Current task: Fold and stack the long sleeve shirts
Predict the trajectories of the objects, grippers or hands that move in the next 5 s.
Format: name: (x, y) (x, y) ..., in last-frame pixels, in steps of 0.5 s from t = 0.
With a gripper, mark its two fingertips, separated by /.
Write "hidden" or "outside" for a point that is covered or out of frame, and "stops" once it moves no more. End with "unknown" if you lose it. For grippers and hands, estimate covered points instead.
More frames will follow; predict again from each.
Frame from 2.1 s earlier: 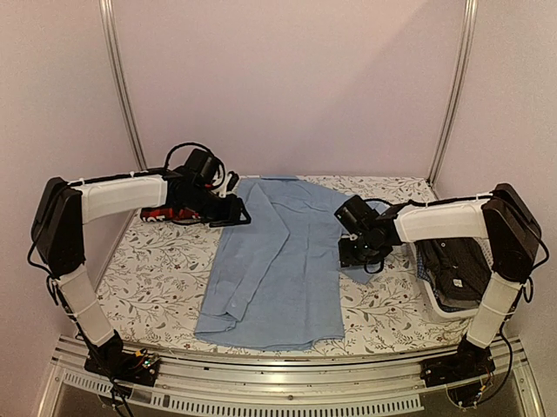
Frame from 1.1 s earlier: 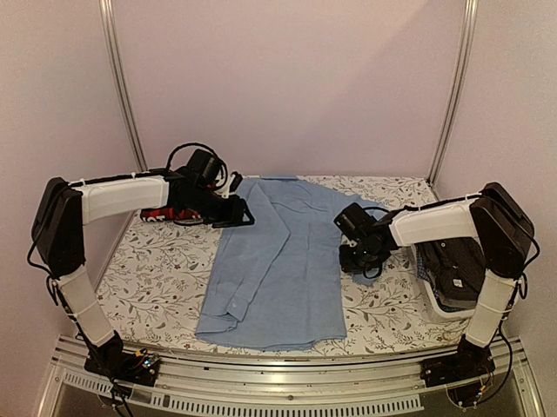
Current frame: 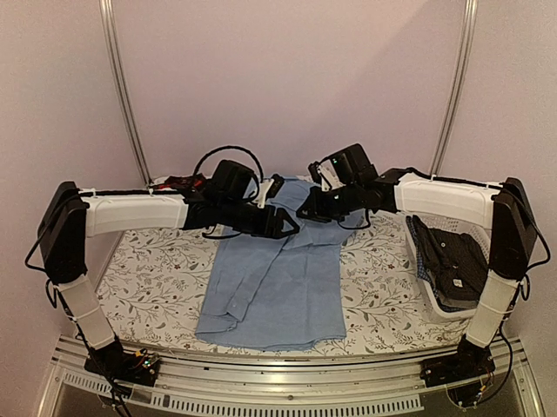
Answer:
light blue long sleeve shirt: (278, 263) (278, 263) (277, 263) (275, 262) (273, 261) (272, 262) (281, 262) (289, 262) stops
robot's left gripper: (283, 230)/(299, 231) (292, 234)/(302, 235) (291, 223)/(291, 223) (259, 191)/(259, 191) (213, 181)/(213, 181) (199, 212)/(199, 212) (210, 236)/(210, 236) (219, 232)/(219, 232) (224, 205)/(225, 205) (224, 195)/(225, 195) (224, 193)/(225, 193)
robot's right gripper: (299, 214)/(299, 214) (297, 214)/(297, 214) (294, 204)/(322, 210) (317, 197)/(348, 200) (316, 222)/(345, 224) (295, 255)/(322, 258) (298, 253)/(324, 258) (317, 250)/(344, 256) (345, 281)/(371, 285) (370, 312)/(387, 314) (370, 312)/(378, 313)

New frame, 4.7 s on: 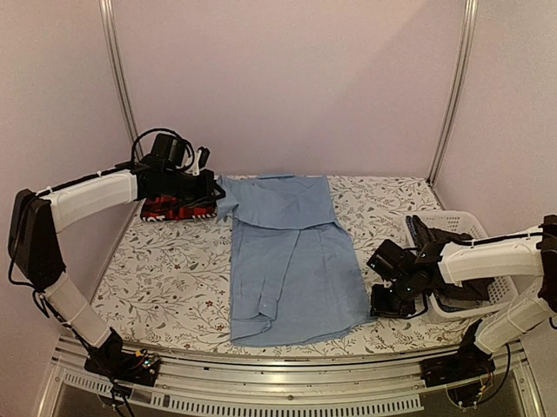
light blue long sleeve shirt: (290, 262) (290, 261) (285, 259) (280, 258) (276, 257) (276, 257) (276, 258) (280, 262) stops
robot's left gripper: (224, 195)/(225, 195) (224, 188)/(225, 188) (224, 157)/(225, 157) (208, 151)/(209, 151) (188, 157)/(189, 156) (182, 154)/(183, 154) (184, 164)/(185, 163) (229, 176)/(231, 175) (283, 225)/(284, 226) (291, 242)/(292, 243) (297, 258)/(298, 259)
robot's right gripper: (371, 314)/(383, 315) (374, 312)/(374, 312) (377, 302)/(377, 302) (339, 291)/(339, 291) (307, 307)/(307, 307) (304, 310)/(304, 310) (298, 311)/(307, 309) (316, 257)/(336, 257) (331, 235)/(353, 235) stops

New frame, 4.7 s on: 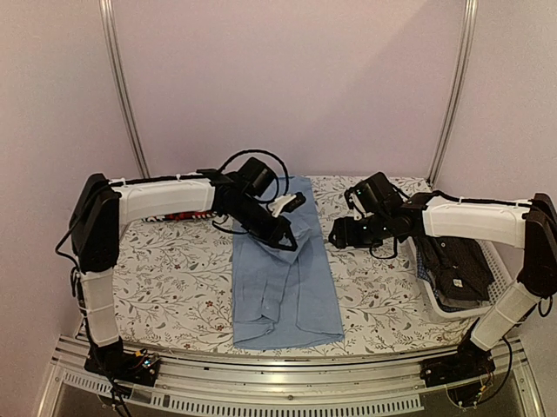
robot's left gripper: (295, 249)/(296, 249) (300, 263)/(301, 263) (299, 277)/(302, 279) (297, 273)/(307, 278) (276, 258)/(281, 258) (260, 225)/(265, 224) (249, 235)/(253, 233) (249, 230)/(253, 228) (272, 193)/(275, 191) (274, 202)/(277, 199) (279, 187)/(283, 184)
robot's right gripper: (331, 238)/(353, 238) (331, 238)/(353, 238) (331, 241)/(353, 241) (331, 248)/(352, 248) (310, 258)/(328, 255) (280, 261)/(292, 259) (299, 292)/(307, 290) (299, 278)/(307, 276) (304, 259)/(312, 258) (312, 260)/(320, 260) (312, 259)/(320, 259)

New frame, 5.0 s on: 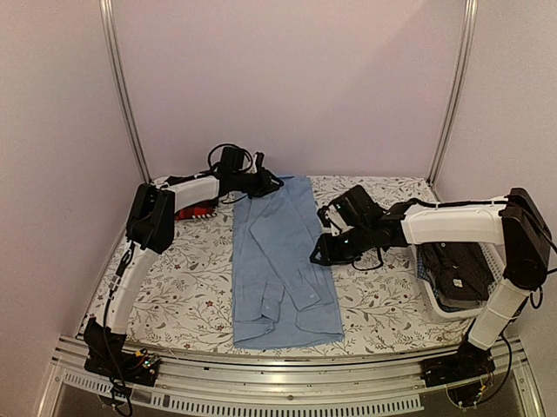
robot's left gripper: (279, 187)/(283, 184) (284, 193)/(287, 189) (282, 191)/(285, 187) (282, 173)/(285, 169) (267, 223)/(270, 220) (264, 212)/(266, 210) (260, 207)/(264, 204) (231, 247)/(236, 243) (218, 288)/(224, 283) (223, 299)/(230, 295) (226, 305)/(234, 301)
robot's right gripper: (312, 259)/(320, 259) (312, 257)/(320, 257) (312, 257)/(320, 257) (312, 257)/(320, 257) (311, 256)/(320, 255) (312, 259)/(320, 259) (315, 274)/(324, 274) (321, 292)/(332, 293) (325, 298)/(338, 301) (325, 293)/(337, 298) (322, 294)/(332, 298)

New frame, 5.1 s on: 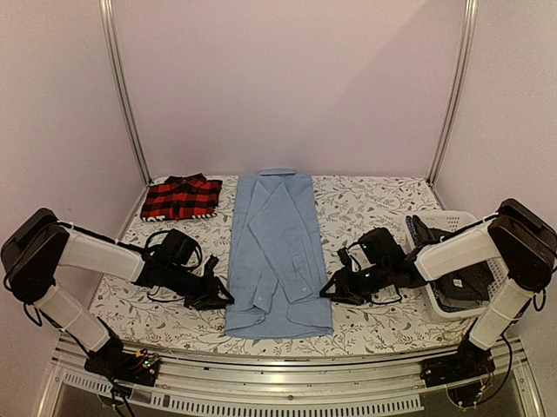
light blue long sleeve shirt: (277, 257) (277, 257) (277, 256) (277, 255) (278, 249) (278, 236) (276, 228) (275, 224) stops
robot's left gripper: (227, 306)/(234, 302) (229, 309)/(236, 305) (230, 311)/(234, 309) (234, 311)/(234, 311) (236, 286)/(236, 286) (237, 257)/(237, 257) (240, 242)/(240, 242) (237, 236)/(237, 236) (226, 232)/(236, 219) (225, 226)/(236, 217) (232, 219)/(244, 213)
robot's right gripper: (322, 293)/(331, 298) (321, 293)/(330, 297) (322, 294)/(328, 297) (323, 294)/(324, 294) (320, 277)/(320, 277) (315, 243)/(315, 243) (315, 242)/(315, 242) (315, 232)/(316, 233) (313, 223)/(323, 231) (311, 240)/(324, 243) (309, 248)/(326, 248)

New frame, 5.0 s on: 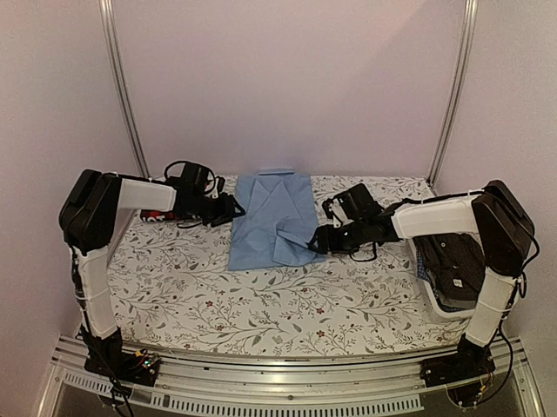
robot's left gripper: (232, 218)/(243, 213) (238, 225)/(247, 221) (245, 221)/(245, 221) (239, 211)/(239, 211) (237, 215)/(237, 215) (237, 214)/(237, 214) (238, 213)/(238, 213) (239, 212)/(239, 212) (239, 208)/(239, 208) (238, 208)/(238, 208) (236, 203)/(236, 203)
robot's right gripper: (309, 247)/(325, 248) (307, 249)/(322, 247) (310, 237)/(314, 237) (307, 212)/(310, 212) (313, 207)/(324, 207) (305, 215)/(319, 214) (304, 223)/(315, 221) (305, 226)/(309, 225) (311, 230)/(311, 230) (312, 205)/(312, 205) (313, 204)/(314, 204)

